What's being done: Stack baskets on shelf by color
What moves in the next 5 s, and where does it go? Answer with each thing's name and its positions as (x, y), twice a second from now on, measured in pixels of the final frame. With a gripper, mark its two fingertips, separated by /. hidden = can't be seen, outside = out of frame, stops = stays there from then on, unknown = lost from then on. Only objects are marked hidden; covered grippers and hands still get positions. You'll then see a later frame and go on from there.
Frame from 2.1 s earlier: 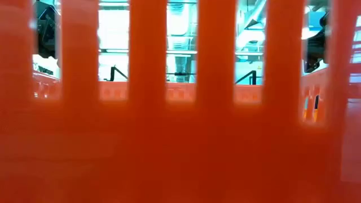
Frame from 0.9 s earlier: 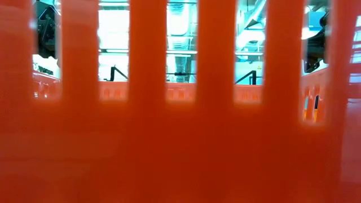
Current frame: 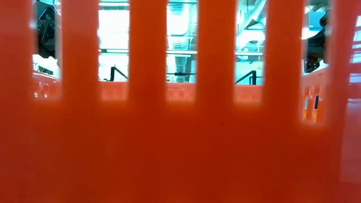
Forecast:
left gripper: (61, 65)/(65, 65) (60, 71)/(65, 71) (56, 78)/(64, 77) (59, 67)/(66, 66) (52, 59)/(67, 57) (47, 67)/(71, 65) (48, 89)/(75, 86) (43, 92)/(72, 90) (41, 90)/(71, 89) (53, 108)/(73, 107) (65, 110)/(69, 110)
right gripper: (299, 71)/(307, 71) (299, 71)/(307, 71) (299, 71)/(307, 71) (304, 63)/(310, 64) (309, 34)/(314, 35) outside outside outside outside outside outside

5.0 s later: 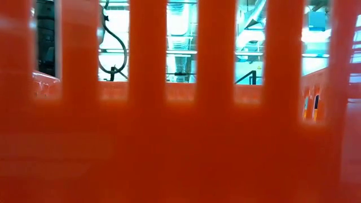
red plastic basket: hidden hidden (102, 27) (118, 41) (146, 64) (168, 85) (169, 96) (169, 99) hidden hidden hidden
left gripper: (65, 110)/(69, 110) (74, 75)/(78, 75) (82, 39)/(87, 39) (101, 40)/(106, 40) (127, 65)/(131, 65) (148, 87)/(152, 87) (148, 98)/(152, 98) (148, 101)/(152, 101) (146, 105)/(155, 105) (145, 103)/(159, 103) (146, 84)/(164, 83)

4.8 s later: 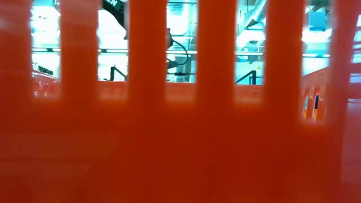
left gripper: (144, 97)/(160, 97) (148, 64)/(169, 63) outside outside outside outside outside outside outside outside outside
right gripper: outside outside outside (210, 39)/(227, 39) (191, 95)/(208, 95) (192, 94)/(208, 94) (194, 94)/(208, 94) (195, 94)/(207, 94) (196, 104)/(205, 104) (197, 110)/(205, 110) (189, 105)/(202, 106)

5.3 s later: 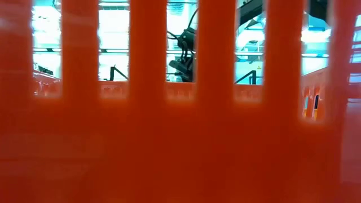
left gripper: outside outside outside outside outside outside outside outside (134, 80)/(155, 80) (134, 89)/(155, 89) (133, 92)/(153, 92)
right gripper: (183, 101)/(200, 104) (173, 81)/(200, 83) (179, 85)/(200, 84) (187, 101)/(200, 101) (180, 106)/(196, 107) (165, 78)/(192, 75) outside outside outside outside outside

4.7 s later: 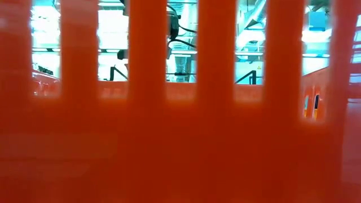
left gripper: (134, 90)/(155, 90) (132, 93)/(152, 93) (134, 103)/(152, 103) (138, 104)/(152, 104) (143, 103)/(155, 103) (143, 101)/(157, 101) (143, 101)/(157, 101) (142, 73)/(158, 74) outside outside outside

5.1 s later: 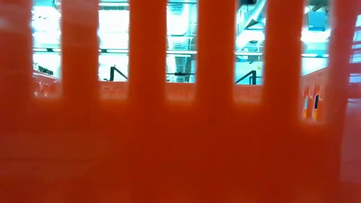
right gripper: outside (208, 55)/(237, 58) (205, 74)/(234, 76) (204, 93)/(231, 94) (211, 110)/(221, 110) (210, 68)/(216, 68) (208, 29)/(214, 29) (211, 59)/(216, 59) (213, 89)/(218, 89) (215, 105)/(221, 105) (213, 105)/(223, 105)

